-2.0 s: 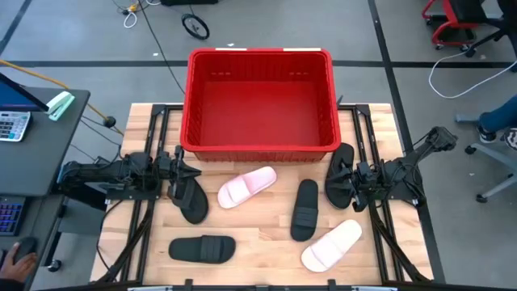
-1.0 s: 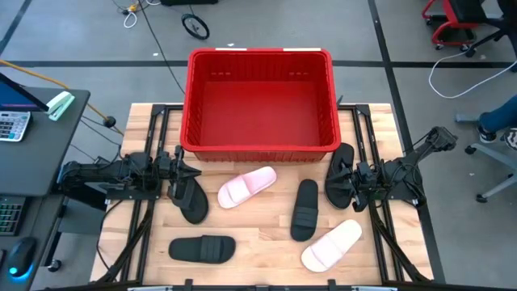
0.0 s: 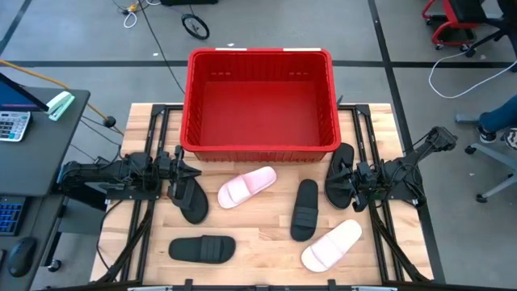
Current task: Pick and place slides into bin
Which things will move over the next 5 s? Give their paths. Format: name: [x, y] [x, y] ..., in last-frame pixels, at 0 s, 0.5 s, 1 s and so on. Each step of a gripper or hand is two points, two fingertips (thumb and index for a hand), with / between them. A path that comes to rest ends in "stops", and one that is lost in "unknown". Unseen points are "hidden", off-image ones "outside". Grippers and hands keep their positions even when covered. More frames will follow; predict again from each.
robot's left gripper: [201, 172]/[201, 173] [201, 171]/[201, 172] [199, 169]/[199, 170] [146, 149]/[144, 151] [49, 106]/[46, 108] [143, 137]/[142, 138] [167, 141]/[166, 143] [168, 142]/[167, 143] [169, 143]/[168, 143] [176, 145]/[176, 146] [183, 148]/[183, 148]
robot's right gripper: [327, 188]/[325, 181] [328, 187]/[326, 181] [340, 169]/[336, 164] [351, 163]/[347, 154] [327, 173]/[324, 161] [317, 192]/[319, 187] [342, 196]/[347, 192] [338, 186]/[344, 181] [335, 181]/[340, 172] [334, 181]/[340, 173] [333, 191]/[338, 185]

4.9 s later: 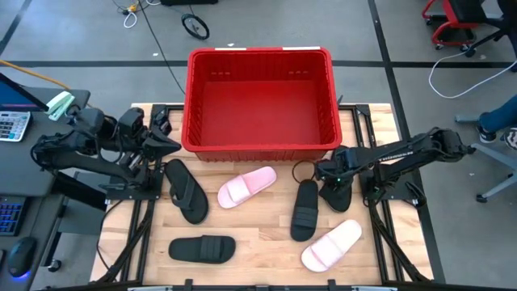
black flip-flop: [338, 179] [335, 178] [317, 139] [300, 100] [289, 84] [284, 84] [287, 87] [280, 89] stops
robot's left gripper: [183, 147]/[182, 148] [186, 148]/[185, 149] [190, 150]/[190, 150] [201, 151]/[201, 151] [202, 151]/[202, 151] [202, 151]/[202, 151] [202, 151]/[202, 151] [202, 151]/[202, 151] [202, 151]/[202, 151] [204, 162]/[203, 164] [188, 183]/[191, 187]
robot's right gripper: [331, 190]/[336, 183] [333, 202]/[334, 200] [316, 208]/[316, 207] [305, 86]/[305, 86] [272, 75]/[272, 75] [272, 71]/[272, 71] [274, 73]/[275, 74] [268, 76]/[273, 77] [269, 82]/[274, 83] [247, 98]/[250, 94] [268, 138]/[267, 129]

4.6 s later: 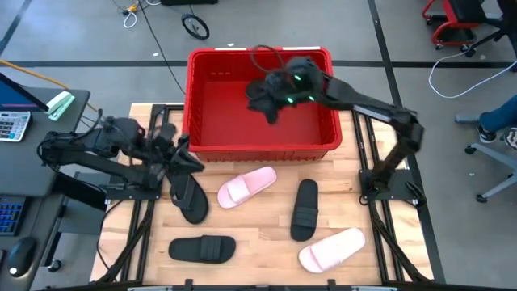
black flip-flop: [187, 191] [187, 191] [187, 191] [187, 191] [188, 191] [194, 198] [203, 197] [221, 171] [244, 135] [258, 113] [258, 111]
robot's left gripper: [205, 170]/[204, 171] [184, 180]/[189, 184] [181, 191]/[190, 197] [182, 197]/[190, 202] [190, 198]/[197, 202] [194, 205]/[194, 205] [197, 230]/[196, 230] [221, 135]/[221, 136] [256, 114]/[256, 114] [252, 118]/[252, 118] [250, 115]/[250, 115]
robot's right gripper: [249, 106]/[250, 102] [270, 144]/[269, 135] [268, 164]/[266, 155] [270, 167]/[268, 158] [268, 162]/[268, 153] [268, 161]/[268, 152] [268, 161]/[268, 152] [265, 158]/[266, 151] [265, 164]/[265, 157] [269, 149]/[273, 142] [280, 110]/[286, 105]

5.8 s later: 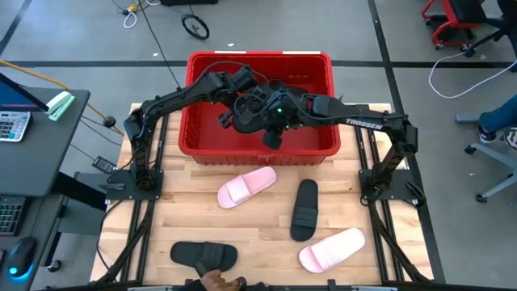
black flip-flop: [258, 108] [260, 108] [261, 108] [265, 107] [274, 103] [281, 98] [280, 100] [279, 110] [281, 113] stops
hand on the left: [238, 282]/[219, 272] [238, 282]/[219, 273] [238, 282]/[218, 274] [237, 283]/[217, 278] [239, 282]/[224, 279] [241, 281]/[236, 276] [239, 280]/[233, 275] [237, 280]/[232, 276] [235, 282]/[230, 278] outside outside
robot's left gripper: [250, 113]/[250, 113] [250, 114]/[250, 114] [250, 112]/[250, 112] [251, 110]/[251, 111] [254, 104]/[252, 109] [260, 87]/[255, 100] [257, 85]/[254, 98] [257, 85]/[254, 97] [257, 85]/[255, 97] [257, 93]/[257, 106] [248, 146]/[250, 156]
robot's right gripper: [263, 124]/[265, 118] [264, 118]/[267, 112] [263, 121]/[264, 117] [264, 118]/[264, 118] [269, 109]/[269, 109] [278, 102]/[278, 102] [272, 104]/[272, 104] [286, 112]/[286, 112] [280, 116]/[283, 112] [278, 95]/[281, 91] [303, 163]/[303, 158]

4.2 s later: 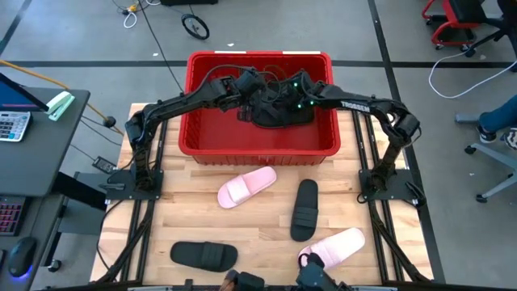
black slide sandal: [305, 210] [305, 210] [305, 210] [305, 210] [305, 210] [305, 212] [306, 216] [305, 215] [292, 196] [264, 129] [247, 122]
robot's left gripper: [256, 87]/[255, 99] [252, 113]/[255, 124] [237, 165]/[240, 174] [239, 196]/[242, 204] [234, 219]/[237, 225] [226, 257]/[229, 262] [223, 275]/[225, 279] [221, 280]/[221, 281] [224, 276]/[224, 276] [238, 258]/[238, 258] [229, 244]/[231, 245]
robot's right gripper: [276, 111]/[280, 107] [289, 107]/[292, 104] [307, 192]/[307, 187] [314, 219]/[315, 213] [309, 214]/[309, 204] [306, 219]/[306, 208] [308, 229]/[308, 222] [304, 225]/[304, 224] [296, 205]/[296, 205] [266, 143]/[266, 142] [242, 130]/[242, 129]

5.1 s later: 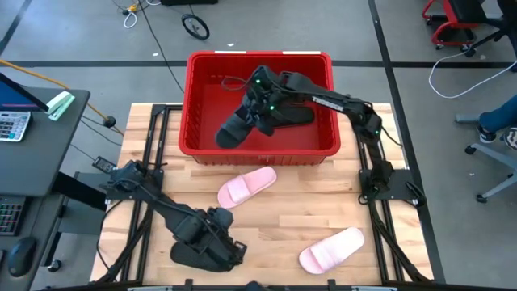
black slide sandal: [244, 120] [258, 106] [265, 105] [261, 117] [267, 112] [263, 108] [260, 103] [253, 96] [243, 85] [239, 88] [235, 94]
robot's left gripper: [221, 245]/[224, 246] [212, 273]/[226, 276] [203, 271]/[215, 272] [235, 220]/[245, 222] [227, 138]/[236, 142] [235, 124]/[246, 130] [247, 128]/[249, 130] [243, 127]/[246, 128] [233, 100]/[236, 100] [239, 115]/[241, 115] [237, 112]/[241, 112]
robot's right gripper: [242, 130]/[242, 130] [259, 115]/[259, 115] [267, 119]/[267, 118] [268, 125]/[268, 124] [271, 123]/[271, 123] [266, 123]/[265, 122] [266, 119]/[265, 116] [287, 103]/[287, 92] [338, 102]/[339, 91] [345, 126]/[344, 116] [341, 132]/[339, 121]

